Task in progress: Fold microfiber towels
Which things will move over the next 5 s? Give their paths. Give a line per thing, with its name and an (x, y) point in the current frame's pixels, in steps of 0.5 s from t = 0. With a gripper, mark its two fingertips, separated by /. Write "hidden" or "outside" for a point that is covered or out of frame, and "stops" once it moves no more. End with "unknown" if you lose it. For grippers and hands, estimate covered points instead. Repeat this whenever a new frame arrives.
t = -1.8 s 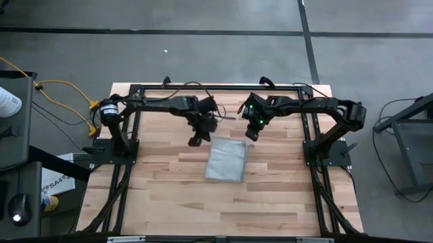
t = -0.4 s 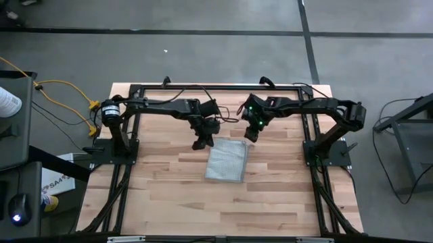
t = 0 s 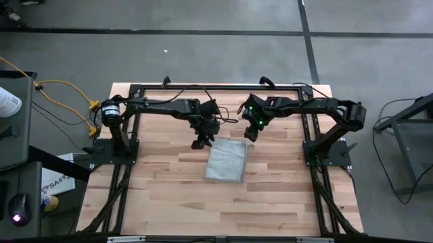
robot's left gripper: (213, 141)/(211, 146) (212, 137)/(210, 142) (210, 140)/(208, 144) (211, 141)/(208, 145) (210, 141)/(208, 145) (212, 140)/(210, 144) (214, 128)/(213, 133) (213, 131)/(212, 135) (214, 131)/(213, 135) (215, 132)/(215, 136) (212, 136)/(213, 139)
robot's right gripper: (245, 137)/(248, 132) (247, 139)/(250, 135) (246, 141)/(249, 137) (246, 141)/(249, 137) (246, 145)/(249, 141) (242, 148)/(245, 145) stops

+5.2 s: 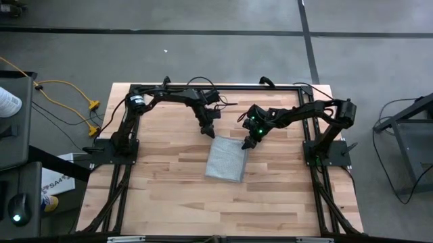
light blue microfiber towel: (227, 159) (227, 160) (227, 161) (227, 161) (227, 161) (228, 160) (229, 161) (230, 165) (231, 169) (231, 174) (230, 179)
robot's left gripper: (213, 136)/(213, 139) (216, 139)/(216, 143) (216, 139)/(216, 142) (216, 139)/(216, 142) (216, 140)/(216, 140) (215, 141)/(215, 141) (215, 139)/(215, 139) (215, 150)/(215, 150) (215, 150)/(215, 150) (218, 159)/(218, 159) (217, 168)/(217, 168)
robot's right gripper: (242, 149)/(245, 146) (242, 149)/(245, 146) (244, 150)/(246, 148) (244, 149)/(245, 149) (244, 149)/(244, 149) (244, 149)/(244, 149) (246, 146)/(246, 146) (246, 152)/(246, 152) (246, 156)/(246, 155) (247, 162)/(247, 162) (246, 170)/(246, 170)

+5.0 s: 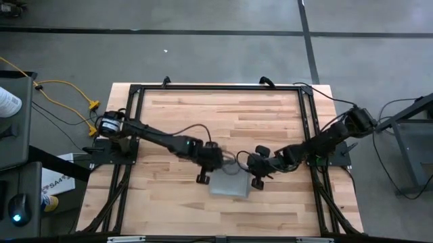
light blue microfiber towel: (230, 179) (230, 185) (230, 187) (230, 188) (230, 189) (231, 190) (231, 191) (231, 192) (231, 193) stops
robot's left gripper: (217, 168)/(217, 168) (214, 176)/(214, 176) (213, 183)/(213, 183) (213, 188)/(213, 188) (215, 187)/(215, 187) (217, 190)/(217, 190) (216, 193)/(216, 194) (216, 195)/(216, 196) (215, 196)/(215, 197) (216, 202)/(215, 203) (213, 202)/(213, 203)
robot's right gripper: (246, 170)/(246, 170) (248, 180)/(248, 180) (249, 190)/(249, 190) (248, 194)/(248, 193) (248, 197)/(248, 197) (248, 198)/(248, 198) (248, 203)/(248, 201) (247, 208)/(247, 202) (250, 207)/(249, 201) stops

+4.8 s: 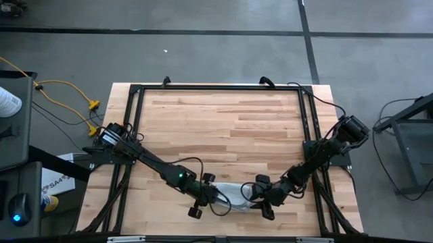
robot's left gripper: (213, 202)/(213, 203) (213, 202)/(213, 204) (216, 200)/(214, 207) (217, 194)/(215, 201) (219, 190)/(216, 197) (218, 192)/(216, 199) (218, 197)/(216, 204) (218, 199)/(216, 205) (220, 202)/(217, 209) (223, 187)/(221, 194) (214, 174)/(212, 182)
robot's right gripper: (251, 208)/(250, 202) (251, 209)/(250, 202) (251, 209)/(250, 203) (247, 209)/(246, 202) (243, 204)/(243, 203) (242, 204)/(242, 204) (242, 203)/(242, 203) (241, 203)/(241, 203) (244, 214)/(244, 214) (235, 201)/(235, 201) (246, 183)/(246, 183)

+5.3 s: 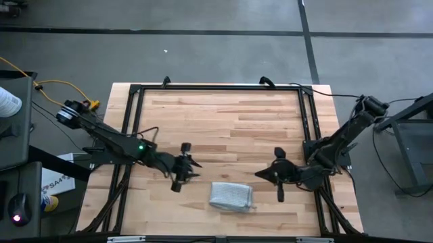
robot's left gripper: (203, 168)/(202, 175) (191, 157)/(190, 165) (190, 151)/(190, 158) (192, 154)/(191, 161) (193, 155)/(191, 161) (192, 155)/(191, 162) (192, 163)/(189, 169) (191, 165)/(188, 171) (191, 167)/(187, 174) (180, 176)/(176, 183) (167, 176)/(162, 182)
robot's right gripper: (255, 174)/(255, 174) (273, 167)/(273, 167) (296, 171)/(296, 171) (294, 170)/(294, 170) (294, 177)/(294, 177) (286, 183)/(286, 183) (292, 191)/(292, 191) stops

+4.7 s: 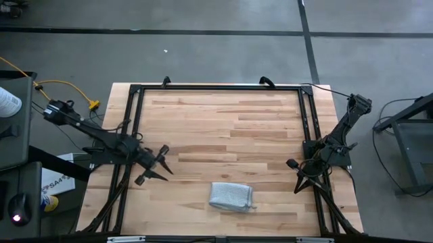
robot's left gripper: (173, 175)/(169, 181) (166, 178)/(161, 183) (163, 176)/(158, 182) (164, 172)/(160, 178) stops

